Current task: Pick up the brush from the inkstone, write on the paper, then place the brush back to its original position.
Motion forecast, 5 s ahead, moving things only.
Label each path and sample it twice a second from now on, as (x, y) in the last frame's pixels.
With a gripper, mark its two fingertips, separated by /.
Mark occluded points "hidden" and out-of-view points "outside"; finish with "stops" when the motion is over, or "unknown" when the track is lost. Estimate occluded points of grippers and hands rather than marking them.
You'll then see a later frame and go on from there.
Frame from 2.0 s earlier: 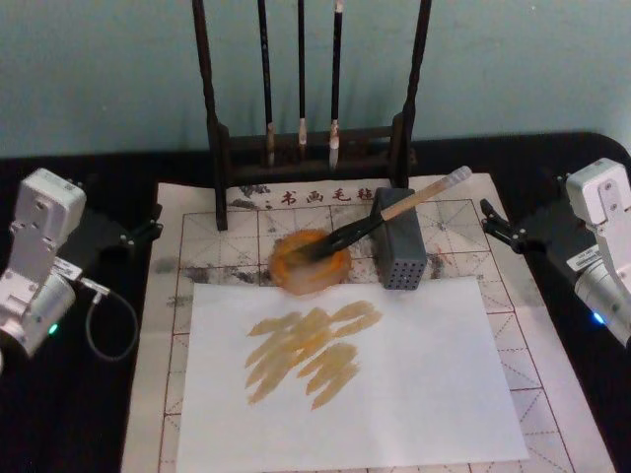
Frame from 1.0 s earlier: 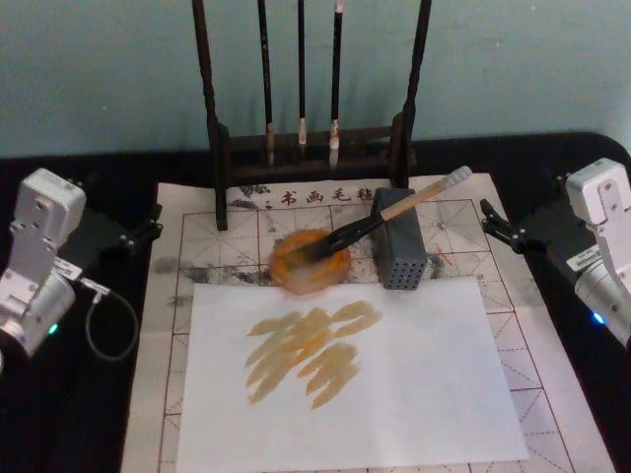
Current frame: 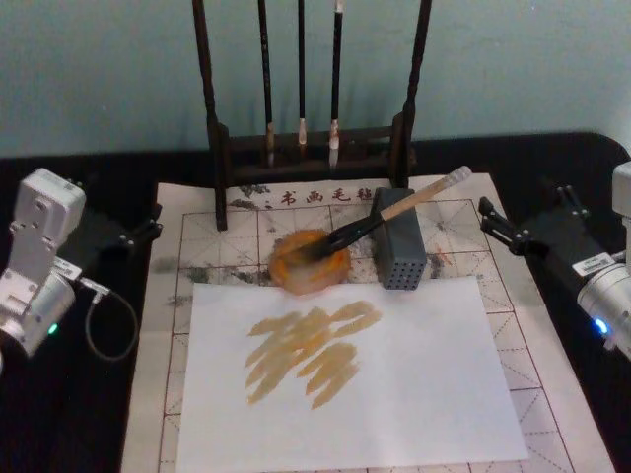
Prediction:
robot's right gripper: (485, 200)/(542, 179) (465, 200)/(513, 190) (450, 186)/(489, 187) (440, 170)/(468, 185) (432, 169)/(454, 189) (433, 165)/(452, 188) (429, 164)/(448, 187) stops

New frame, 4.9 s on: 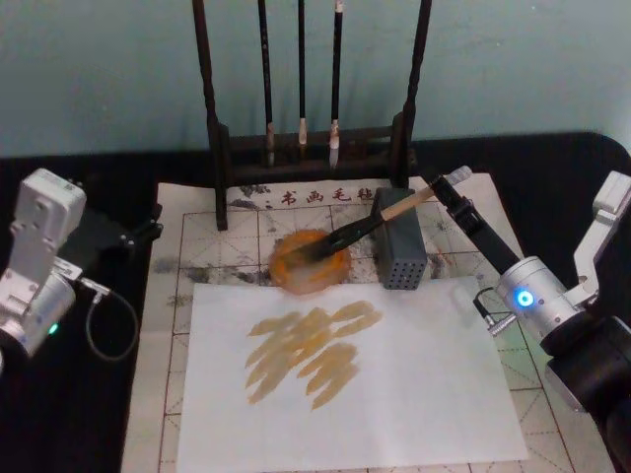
large calligraphy brush with wooden handle: (373, 222) (373, 222) (373, 222) (371, 219) (367, 211) (363, 204) (346, 212) (322, 231) (301, 249) (292, 259) (282, 271)
robot's right gripper: (428, 167)/(445, 189) (432, 172)/(441, 184) (436, 177)/(439, 181) (436, 177)/(439, 182) (434, 174)/(438, 178) (431, 158)/(433, 162) (415, 158)/(418, 162) (378, 162)/(381, 163) (346, 181)/(350, 179) (333, 189)/(337, 186) (321, 199)/(325, 196)

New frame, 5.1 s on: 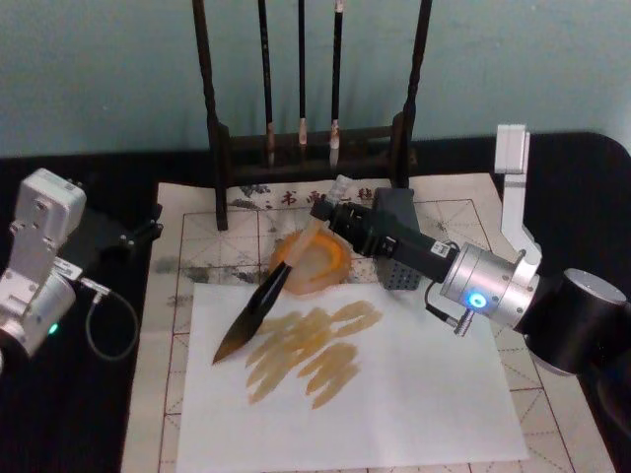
large calligraphy brush with wooden handle: (280, 273) (278, 281) (286, 279) (295, 275) (304, 269) (311, 259) (317, 249) (318, 243) (327, 223) (344, 216) (360, 213)
robot's right gripper: (319, 200)/(324, 198) (315, 210)/(320, 207) (319, 211)/(324, 208) (331, 208)/(335, 206) (348, 204)/(353, 201) (358, 201)/(363, 198) (365, 185)/(370, 184) (368, 178)/(373, 177) (380, 163)/(385, 163) (399, 159)/(404, 161) (416, 158)/(422, 159)

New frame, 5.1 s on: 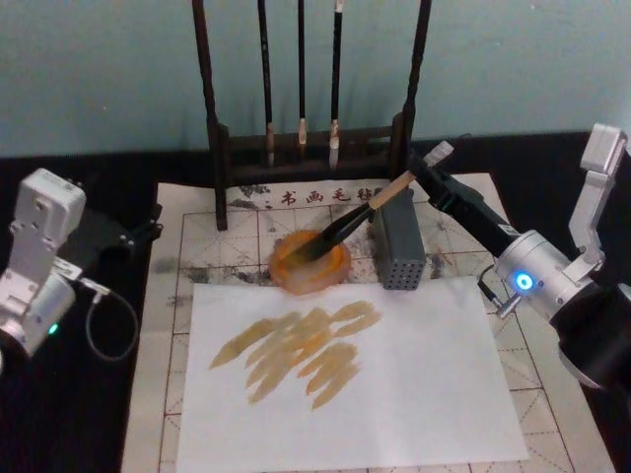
large calligraphy brush with wooden handle: (363, 212) (366, 214) (369, 217) (373, 221) stops
robot's right gripper: (418, 158)/(423, 159) (421, 161)/(427, 163) (423, 168)/(429, 171) (434, 178)/(439, 181) (435, 181)/(439, 184) (434, 181)/(439, 184) (432, 180)/(439, 185) (425, 174)/(444, 187) (422, 173)/(448, 190) (414, 188)/(442, 200) (424, 209)/(460, 213)

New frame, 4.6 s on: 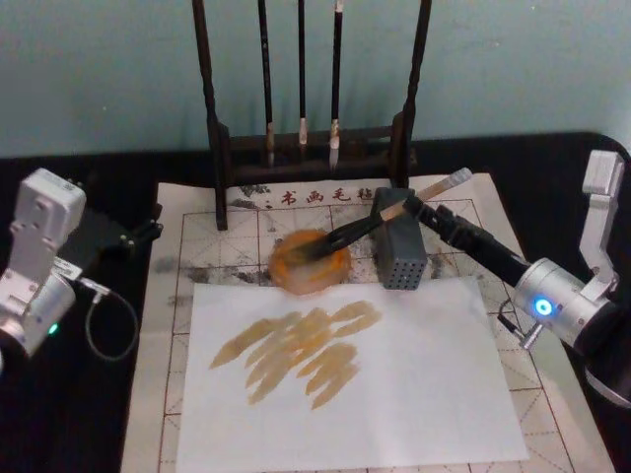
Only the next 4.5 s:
robot's right gripper: (412, 196)/(441, 206) (430, 206)/(469, 209) (437, 206)/(485, 199) (442, 202)/(492, 194) stops

